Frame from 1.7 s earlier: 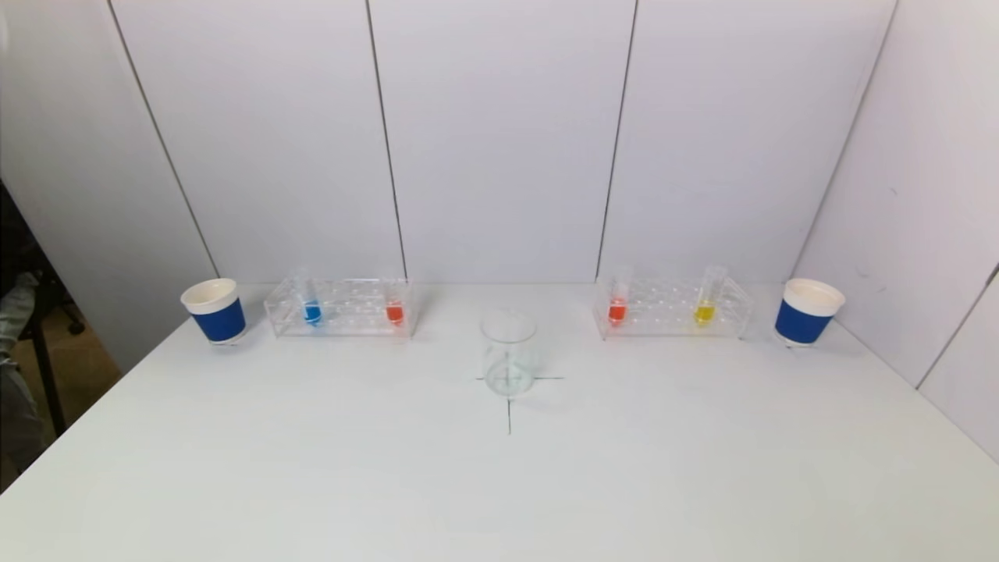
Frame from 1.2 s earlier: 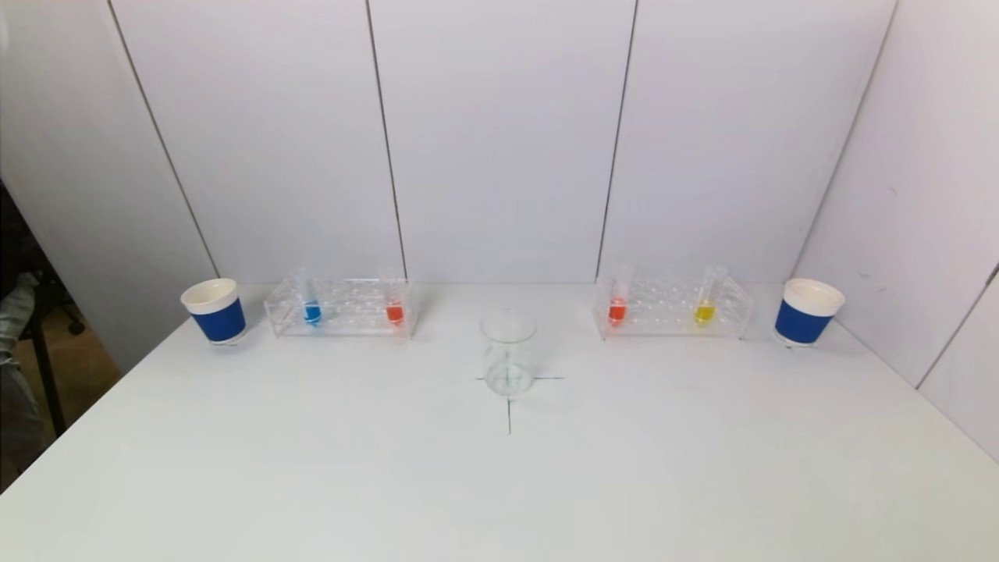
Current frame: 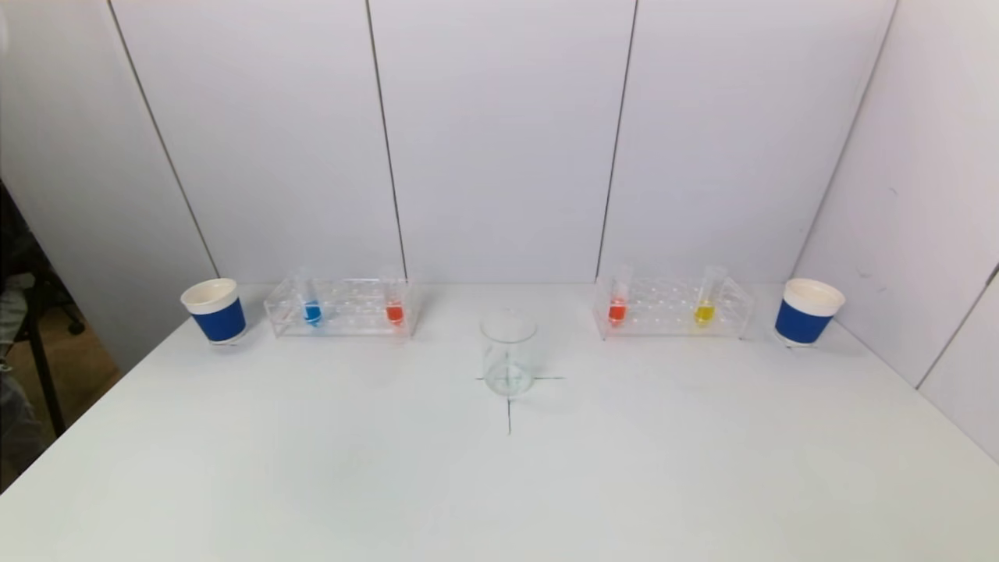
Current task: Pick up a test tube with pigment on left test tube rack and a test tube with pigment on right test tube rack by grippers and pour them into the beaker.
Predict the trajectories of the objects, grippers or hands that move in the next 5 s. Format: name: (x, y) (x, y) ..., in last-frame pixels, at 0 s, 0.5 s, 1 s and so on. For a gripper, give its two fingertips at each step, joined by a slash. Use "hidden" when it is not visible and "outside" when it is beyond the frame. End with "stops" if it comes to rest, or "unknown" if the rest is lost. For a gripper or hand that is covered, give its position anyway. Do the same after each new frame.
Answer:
robot's left gripper: outside (55, 248)/(166, 246) (190, 243)/(269, 242) (237, 261)/(299, 261) (251, 272)/(308, 273) (259, 274)/(314, 275) (266, 274)/(320, 274) (269, 271)/(323, 272) (271, 270)/(325, 271) (275, 272)/(328, 273) (279, 272)/(332, 273)

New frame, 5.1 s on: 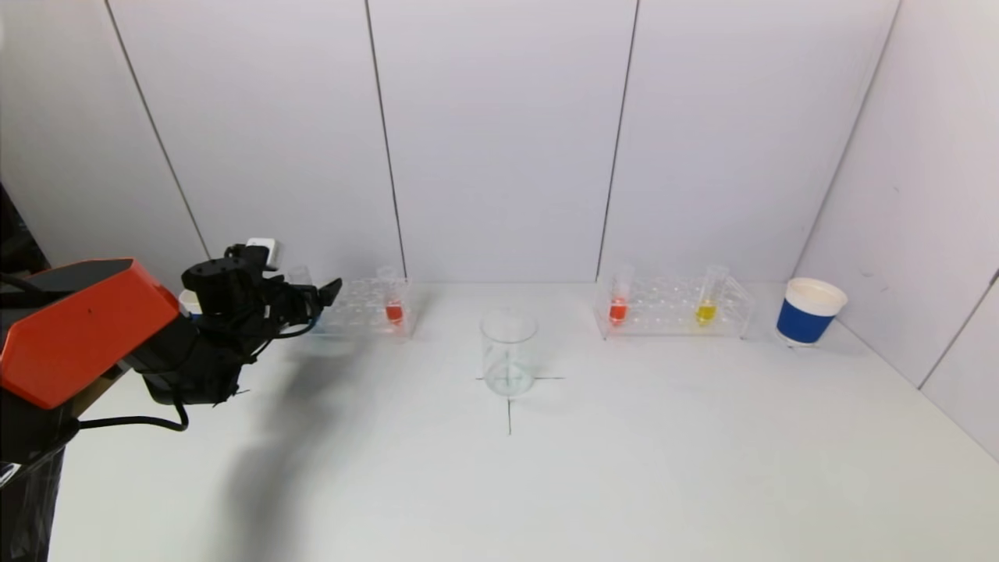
test tube with blue pigment: (307, 298) (307, 298) (307, 298) (307, 298) (306, 297) (305, 294) (303, 288) (300, 275) (299, 228) (350, 177) (426, 188)
robot's left gripper: (279, 273)/(333, 274) (279, 273)/(332, 274) (279, 272)/(332, 273) (280, 273)/(332, 274) (289, 273)/(323, 274) (299, 274)/(312, 274) (299, 272)/(312, 273) (292, 252)/(306, 253) (290, 199)/(305, 200) (347, 142)/(362, 144) (434, 151)/(449, 154)

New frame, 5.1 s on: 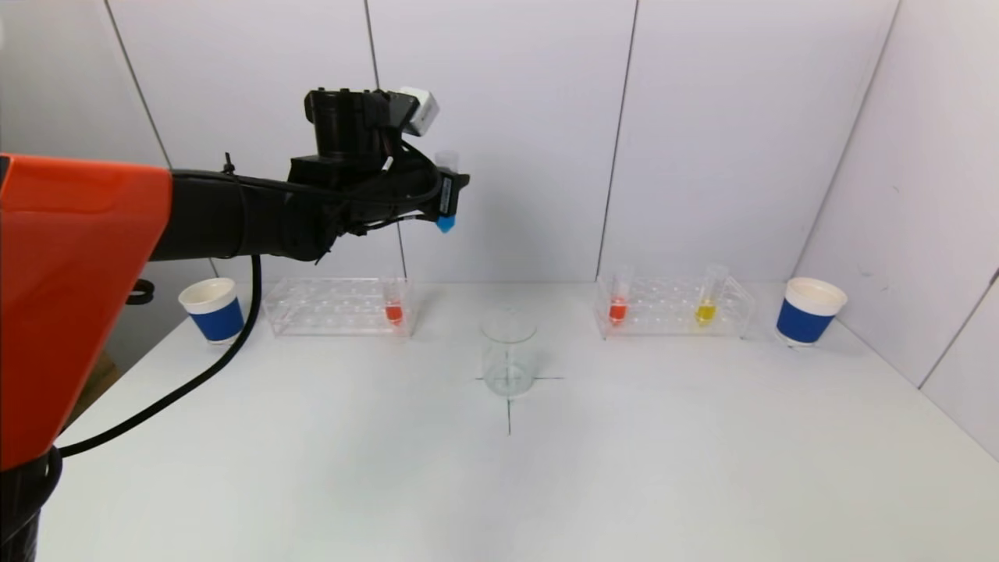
test tube with blue pigment: (446, 192) (475, 221) (494, 247) (491, 264) (491, 258) (493, 251) (495, 251) (495, 258) stops
robot's left gripper: (449, 161)/(463, 166) (487, 193)/(499, 201) (510, 221)/(518, 234) (508, 246)/(512, 261) (507, 243)/(508, 259) (508, 237)/(507, 254) (512, 232)/(511, 249) (515, 236)/(514, 253) (516, 242)/(515, 258) stops

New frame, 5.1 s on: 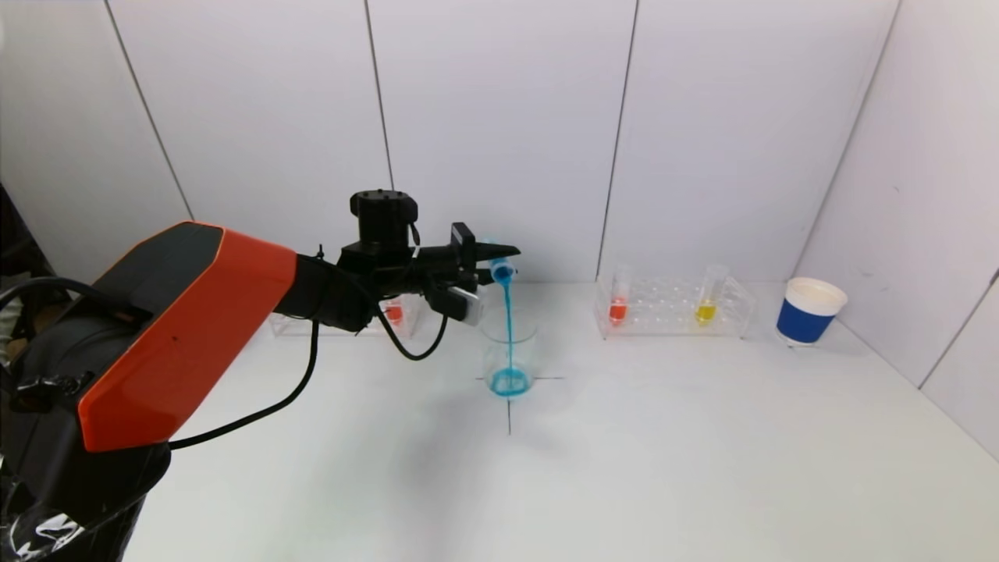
test tube with blue pigment: (496, 261) (497, 259) (499, 250) (498, 249) (497, 247) (496, 246) (493, 231) (477, 196) (434, 147) (340, 116) (267, 124)
robot's left gripper: (517, 245)/(515, 260) (518, 242)/(515, 256) (520, 233)/(517, 247) (520, 230)/(517, 243) (520, 230)/(516, 243) (516, 231)/(514, 245) (512, 210)/(512, 226) (487, 169)/(495, 184) (433, 107)/(448, 116) (340, 83)/(359, 89) (211, 69)/(233, 72)

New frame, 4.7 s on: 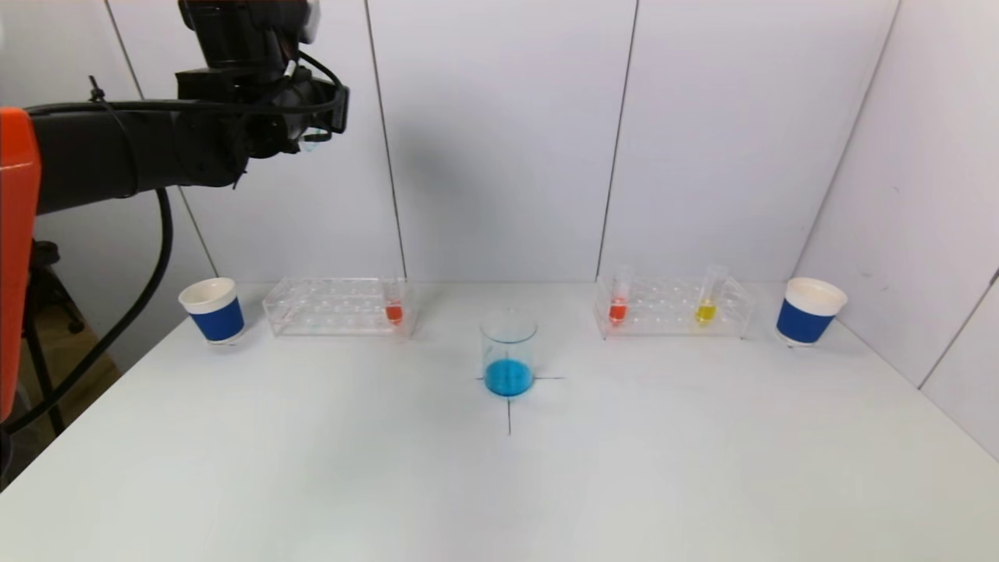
test tube with blue pigment: (309, 106) (247, 133) (184, 161) (138, 188) (154, 215) (170, 242) (185, 264) (197, 279) (201, 284) (203, 286) (210, 299)
robot's left gripper: (298, 72)/(317, 77) (175, 70)/(197, 73) (116, 117)/(138, 118) (126, 164)/(146, 162) (140, 203)/(159, 201) (159, 224)/(176, 221) (173, 241)/(189, 238) (186, 257)/(202, 255) (189, 260)/(204, 258) (187, 260)/(205, 257) (168, 262)/(222, 253)

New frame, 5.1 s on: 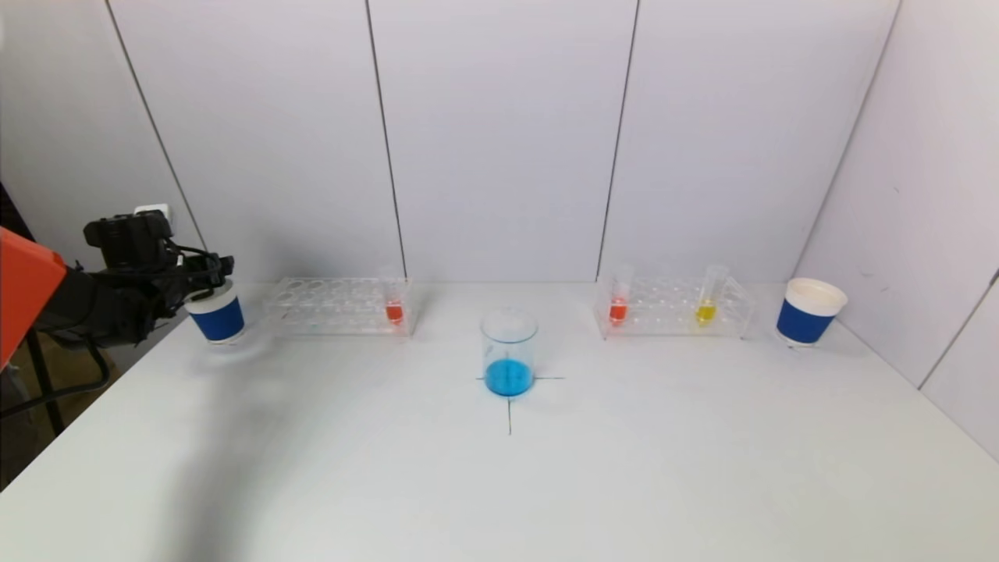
robot's left gripper: (166, 263)/(224, 252) (159, 248)/(224, 237) (136, 220)/(214, 211) (75, 233)/(178, 227) outside/(71, 351) outside/(15, 545) outside outside stops

